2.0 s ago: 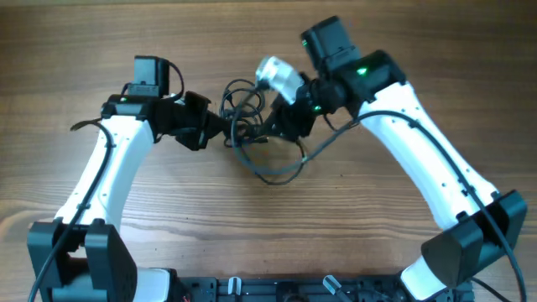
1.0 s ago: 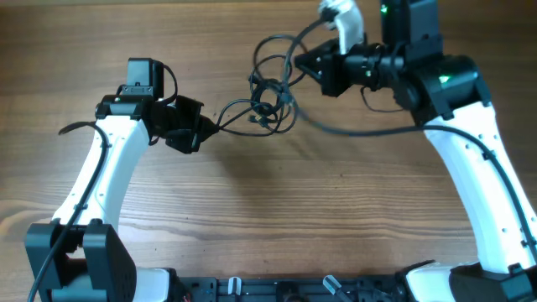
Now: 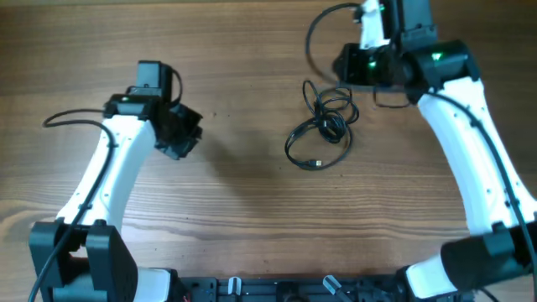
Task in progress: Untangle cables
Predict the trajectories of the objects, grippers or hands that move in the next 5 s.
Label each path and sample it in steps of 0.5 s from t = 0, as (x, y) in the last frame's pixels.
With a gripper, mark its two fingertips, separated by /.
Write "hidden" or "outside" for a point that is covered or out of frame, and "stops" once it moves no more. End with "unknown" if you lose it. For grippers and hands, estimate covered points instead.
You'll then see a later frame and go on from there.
tangled black cables: (325, 128) (319, 134) (289, 147) (285, 146) (290, 142) (275, 151) (265, 150) (255, 150) (249, 149) (253, 149) (261, 144)
robot's left gripper: (196, 140)/(197, 137) (227, 133)/(230, 130) (228, 132)/(230, 129) (246, 137)/(252, 125) (270, 155)/(274, 146) (246, 148)/(247, 148) (240, 120)/(240, 120) (245, 126)/(246, 125) (246, 127)/(247, 124) (243, 134)/(246, 126) (245, 137)/(251, 123)
robot's right gripper: (335, 66)/(345, 67) (315, 118)/(331, 116) (255, 129)/(263, 128) (287, 82)/(303, 85) (310, 79)/(327, 84) (289, 92)/(305, 91) (246, 125)/(256, 114) (253, 130)/(259, 116) (257, 144)/(260, 133) (263, 136)/(263, 135) (263, 130)/(264, 129)

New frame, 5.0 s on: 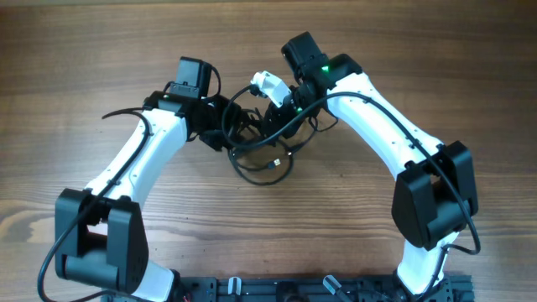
tangled black cables: (261, 144) (263, 144) (263, 144) (261, 146) (272, 142) (284, 140) (277, 145) (277, 146) (283, 148) stops
robot's left gripper: (245, 137)/(251, 123) (243, 139)/(251, 122) (242, 138)/(250, 121) (243, 140)/(251, 131) (238, 149)/(243, 145) (242, 126)/(248, 117) (252, 129)/(265, 104) (250, 138)/(257, 127) (253, 136)/(253, 136) (233, 130)/(264, 116) (256, 138)/(278, 137)
robot's right gripper: (263, 130)/(264, 129) (260, 139)/(274, 130) (258, 151)/(263, 147) (257, 146)/(257, 145) (271, 109)/(271, 109) (282, 105)/(282, 105) (275, 110)/(275, 110) (275, 110)/(276, 110) (274, 112)/(279, 111) stops

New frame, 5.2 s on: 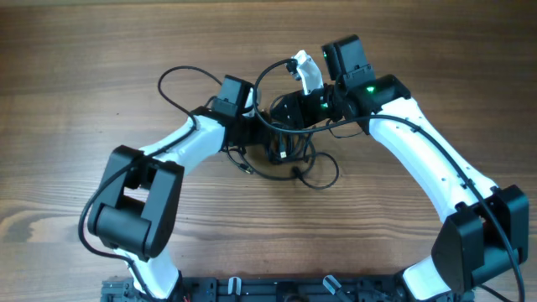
tangled black cables: (285, 150) (279, 146) (276, 144) (276, 144) (275, 143) (275, 138) (273, 128) (273, 112) (279, 120) (275, 120) (271, 119)
robot's left gripper: (262, 134)/(274, 132) (254, 128)/(265, 122) (254, 132)/(263, 129) (245, 111)/(245, 110) (259, 112)/(259, 111) (259, 106)/(259, 105) (249, 114)/(250, 113) (222, 130)/(224, 128) (257, 136)/(276, 118) (259, 137)/(265, 130) (240, 135)/(249, 124)
robot's right gripper: (273, 114)/(282, 110) (259, 123)/(269, 117) (259, 124)/(269, 117) (252, 128)/(262, 122) (253, 121)/(264, 115) (258, 119)/(262, 117) (279, 104)/(279, 104) (344, 54)/(345, 54) (319, 72)/(327, 71) stops

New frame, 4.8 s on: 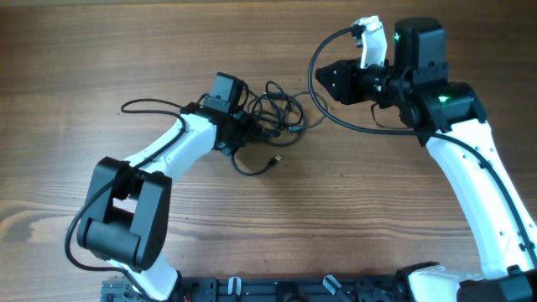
tangled black cables: (272, 120) (270, 118) (269, 120) (260, 117) (260, 107) (268, 96) (208, 149) (258, 126) (245, 125) (244, 125) (265, 114)
robot's left gripper: (240, 141)/(251, 127) (245, 126)/(247, 124) (249, 118)/(249, 118) (237, 102)/(237, 102) (228, 109)/(228, 109) (225, 120)/(225, 120) (173, 131)/(174, 131) (234, 104)/(234, 104) (224, 100)/(224, 100) (207, 123)/(208, 123) (230, 97)/(230, 96)
robot's right gripper: (317, 74)/(328, 73) (317, 77)/(328, 75) (311, 72)/(326, 68) (271, 110)/(285, 96) (261, 114)/(262, 113) (376, 38)/(377, 39) (460, 54)/(460, 55) (284, 85)/(299, 78) (253, 147)/(265, 140) (277, 54)/(278, 54) (360, 79)/(374, 83)

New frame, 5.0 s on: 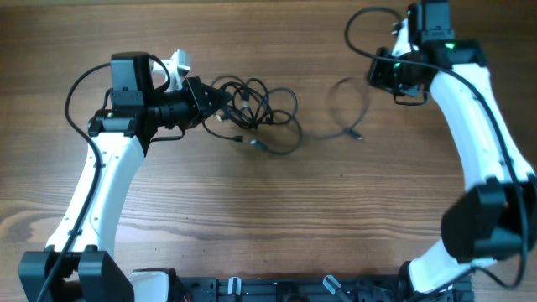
tangled black cables: (264, 113) (275, 123) (272, 123) (268, 123) (265, 123) (256, 114) (256, 128) (251, 87) (258, 87) (272, 87) (330, 84)
robot's left gripper: (227, 98)/(227, 98) (238, 94)/(238, 94) (236, 89)/(236, 89) (227, 86)/(227, 86) (220, 99)/(220, 99) (223, 120)/(224, 119) (204, 128)/(204, 128) (245, 57)/(245, 57) (237, 60)/(237, 59) (218, 67)/(218, 67) (140, 132)/(140, 131)
robot's right gripper: (366, 76)/(377, 80) (284, 91)/(296, 80) (245, 115)/(251, 110) (241, 117)/(241, 117) (248, 109)/(248, 108) (328, 69)/(328, 69) (389, 63)/(389, 63) (303, 78)/(320, 69) (260, 113)/(271, 111) (321, 90)/(321, 90) (435, 44)/(435, 45)

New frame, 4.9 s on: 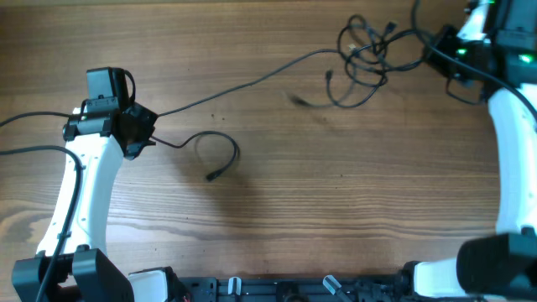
tangled black cables: (329, 84) (336, 87) (312, 96) (287, 116) (285, 120) (279, 124) (272, 129) (274, 136) (283, 153) stops
robot's left gripper: (144, 130)/(144, 130) (130, 141)/(130, 141) (167, 121)/(168, 121) (207, 115)/(217, 107) (210, 121)/(223, 111) (209, 122)/(224, 111) (206, 125)/(228, 108) (204, 117)/(233, 95) (242, 127)/(273, 111) (274, 122)/(305, 123) (239, 150)/(271, 147)
robot's right gripper: (425, 50)/(425, 50) (447, 41)/(448, 41) (377, 58)/(378, 58) (320, 81)/(320, 81) (323, 84)/(324, 84) (318, 91)/(318, 91) (300, 101)/(300, 101) (293, 108)/(296, 107) (334, 71)/(363, 79) stops

